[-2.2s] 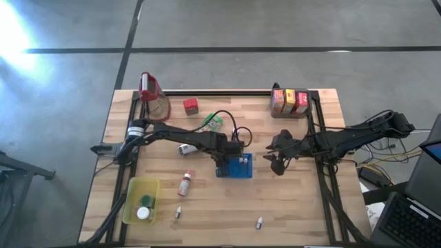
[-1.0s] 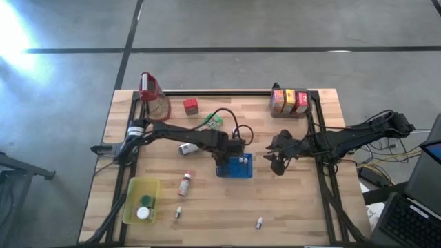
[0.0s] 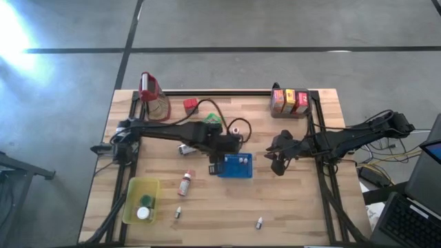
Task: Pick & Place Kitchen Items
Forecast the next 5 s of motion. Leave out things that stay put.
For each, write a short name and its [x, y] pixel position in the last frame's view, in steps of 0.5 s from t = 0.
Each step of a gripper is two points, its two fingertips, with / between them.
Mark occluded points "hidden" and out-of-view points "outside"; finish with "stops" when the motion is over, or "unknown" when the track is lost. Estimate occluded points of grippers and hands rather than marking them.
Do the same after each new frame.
robot's left gripper: [221, 150]/[221, 155] [214, 149]/[215, 154] [209, 151]/[210, 156] [206, 153]/[207, 157] [206, 151]/[207, 156] [208, 146]/[209, 151] [196, 139]/[200, 149] [192, 128]/[196, 139] [194, 131]/[197, 142] [191, 106]/[194, 116] [188, 98]/[190, 108]
robot's right gripper: [264, 155]/[266, 151] [264, 155]/[265, 152] [262, 154]/[263, 152] [258, 153]/[259, 150] stops

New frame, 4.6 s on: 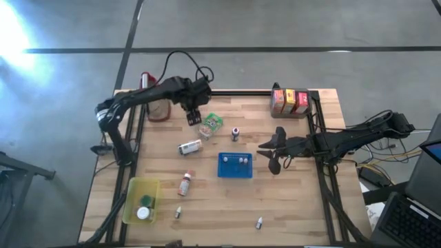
red-lidded spice container: hidden hidden [191, 106] [191, 107] [191, 108] [191, 110] [192, 112] [184, 121] [171, 144] [162, 169] hidden
robot's left gripper: [191, 104]/[194, 114] [187, 96]/[189, 106] [189, 97]/[191, 107] [190, 100]/[192, 109] [193, 99]/[194, 107] [191, 100]/[193, 108] [192, 104]/[195, 111] [184, 111]/[189, 117] [169, 133]/[177, 139] [162, 157]/[171, 162] [148, 172]/[158, 177]

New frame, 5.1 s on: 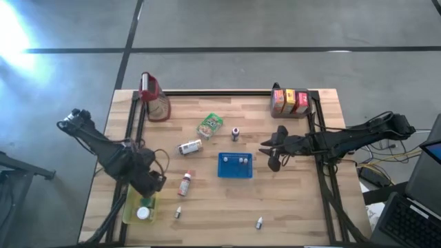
robot's left gripper: [145, 174]/[155, 178] [134, 174]/[144, 178] [129, 181]/[139, 185] [132, 185]/[142, 188] [134, 190]/[144, 194] [137, 192]/[146, 196] [138, 194]/[147, 199] [138, 193]/[147, 198] [138, 193]/[147, 198] [137, 193]/[149, 200] [134, 193]/[146, 199]

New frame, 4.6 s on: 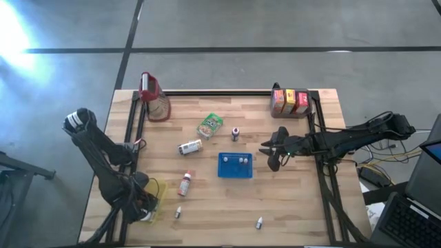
robot's left gripper: [136, 194]/[148, 201] [131, 189]/[144, 196] [133, 187]/[145, 194] [133, 174]/[146, 180] [130, 176]/[143, 182] [119, 179]/[132, 184] [121, 178]/[135, 183] [142, 167]/[155, 173] [163, 144]/[174, 153] [190, 134]/[199, 147] [199, 133]/[208, 146]
robot's right gripper: [259, 150]/[261, 145] [259, 149]/[260, 146] [259, 148]/[260, 146] [259, 149]/[260, 145] [259, 150]/[260, 145] [259, 149]/[260, 146] [259, 149]/[260, 146] [259, 149]/[260, 145] [264, 155]/[264, 153] [278, 152]/[278, 152] [282, 150]/[282, 150]

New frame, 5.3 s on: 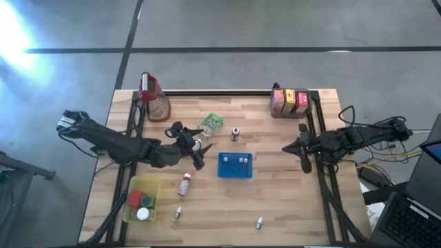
robot's left gripper: [204, 130]/[212, 143] [204, 130]/[212, 143] [204, 127]/[212, 141] [200, 121]/[208, 134] [193, 125]/[198, 139] [191, 121]/[197, 133] [194, 109]/[204, 118] [200, 114]/[209, 124] [200, 112]/[211, 124] stops
robot's right gripper: [282, 150]/[282, 150] [282, 150]/[282, 150] [282, 150]/[282, 150] [282, 150]/[282, 150] [282, 150]/[282, 150] [282, 150]/[282, 150] [282, 150]/[282, 150] [282, 150]/[282, 150] [282, 152]/[282, 152] [282, 151]/[282, 151] [283, 134]/[283, 134]

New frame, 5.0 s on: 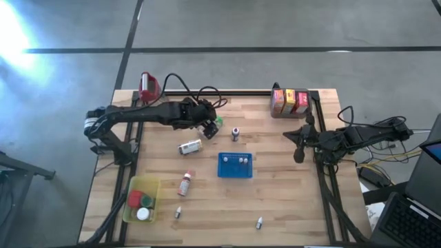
robot's left gripper: [201, 111]/[212, 122] [203, 115]/[213, 126] [200, 114]/[213, 124] [199, 120]/[212, 130] [198, 124]/[210, 134] [202, 119]/[214, 129] [200, 119]/[212, 129] [198, 124]/[210, 135] stops

